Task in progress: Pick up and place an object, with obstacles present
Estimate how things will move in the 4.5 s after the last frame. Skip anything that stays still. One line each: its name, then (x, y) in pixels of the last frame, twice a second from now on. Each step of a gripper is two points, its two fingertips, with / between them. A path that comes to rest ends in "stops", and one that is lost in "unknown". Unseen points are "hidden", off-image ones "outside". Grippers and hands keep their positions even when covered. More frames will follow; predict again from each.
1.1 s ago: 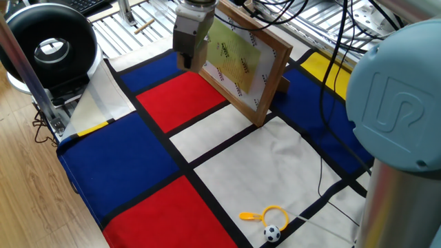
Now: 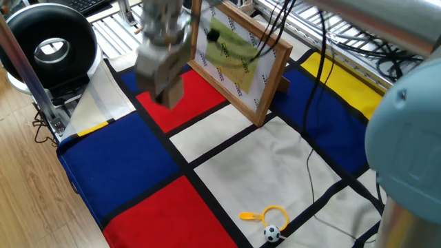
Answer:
wooden cube: (167, 92) (176, 107) (184, 115) stops
robot gripper: (159, 102)/(175, 85) (168, 118)/(184, 101) (177, 125)/(191, 109) (177, 124)/(194, 105) (168, 110)/(188, 89) (155, 90)/(177, 66) (162, 71)/(184, 48) (169, 51)/(191, 30) (174, 36)/(197, 16) (174, 38)/(197, 18)

